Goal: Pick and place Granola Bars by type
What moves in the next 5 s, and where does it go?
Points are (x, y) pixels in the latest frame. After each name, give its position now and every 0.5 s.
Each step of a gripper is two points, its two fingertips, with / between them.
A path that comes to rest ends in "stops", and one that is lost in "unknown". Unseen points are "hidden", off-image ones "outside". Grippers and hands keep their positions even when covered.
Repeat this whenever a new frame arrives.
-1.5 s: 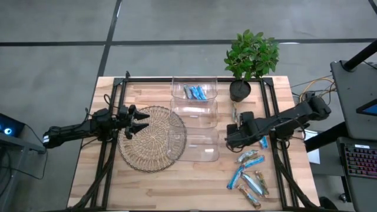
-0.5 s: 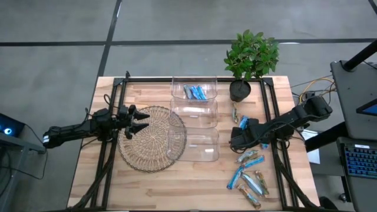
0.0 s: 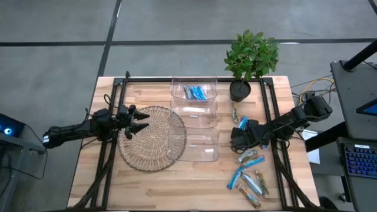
blue granola bar: hidden hidden hidden hidden (218, 127) (204, 112) (190, 96) (181, 87) hidden hidden hidden
right gripper: (239, 137)/(250, 134) (240, 138)/(248, 135) (241, 138)/(247, 136) (230, 138)/(235, 137) (216, 132)/(221, 130) (202, 116)/(207, 115) (188, 100)/(193, 99) (179, 91)/(184, 90) (178, 92)/(183, 91) stops

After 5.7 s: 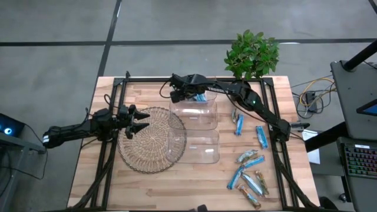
right gripper: (177, 95)/(184, 94) (178, 95)/(185, 92) (180, 107)/(188, 105) (186, 134)/(195, 132) (208, 146)/(217, 144) (238, 150)/(243, 144) (251, 161)/(248, 151) (254, 163)/(250, 154) (255, 165)/(251, 156) (254, 165)/(251, 159) (244, 165)/(244, 160)

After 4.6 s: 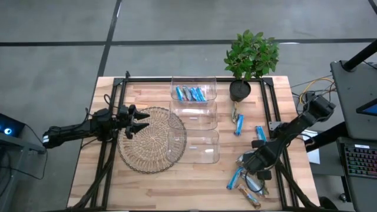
blue granola bar: hidden hidden (230, 163) hidden hidden hidden hidden hidden hidden (207, 92) (207, 92)
right gripper: (254, 165)/(252, 160) (242, 165)/(242, 160) (230, 166)/(233, 161) (202, 143)/(206, 139) (193, 117)/(198, 116) (197, 102)/(202, 101) (201, 97)/(206, 96) (204, 95)/(209, 94) (203, 94)/(211, 93) (203, 90)/(211, 89) (203, 103)/(211, 103)

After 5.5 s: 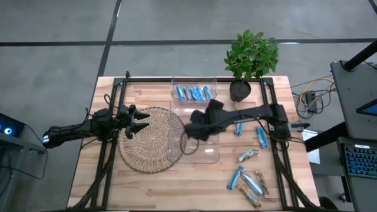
blue granola bar: (262, 137) (262, 137) (262, 137) (262, 137) (262, 137) (262, 137) (262, 137) (263, 137) hidden hidden (206, 117)
right gripper: (203, 120)/(211, 121) (232, 130)/(240, 131) (246, 134)/(256, 131) (249, 135)/(259, 133) (253, 137)/(263, 135) (256, 139)/(266, 137) (258, 139)/(266, 137) (259, 138)/(264, 137) (249, 135)/(254, 134) (224, 127)/(229, 126) (203, 119)/(208, 119)

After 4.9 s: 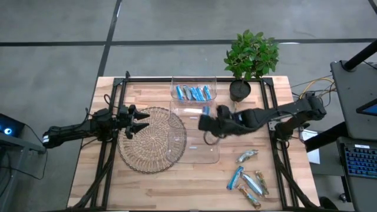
right gripper: (203, 120)/(209, 120) (200, 115)/(206, 115) (200, 113)/(205, 112) (202, 114)/(207, 114) (203, 118)/(208, 118) (202, 121)/(208, 120) (202, 119)/(210, 117) (212, 114)/(221, 114) (227, 120)/(236, 120) (232, 123)/(242, 124) (233, 126)/(244, 127)

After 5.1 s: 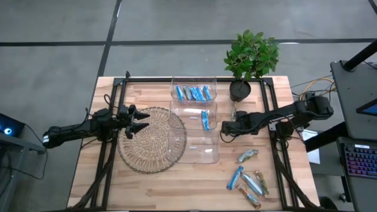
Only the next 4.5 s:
blue granola bar: hidden hidden hidden hidden (219, 118) (205, 114) hidden (199, 119) stops
right gripper: (233, 126)/(244, 127) (234, 127)/(244, 128) (236, 128)/(242, 128) (230, 126)/(236, 125) (217, 122)/(223, 121) (199, 118)/(204, 117) (193, 118)/(199, 117) (196, 121)/(201, 120) stops

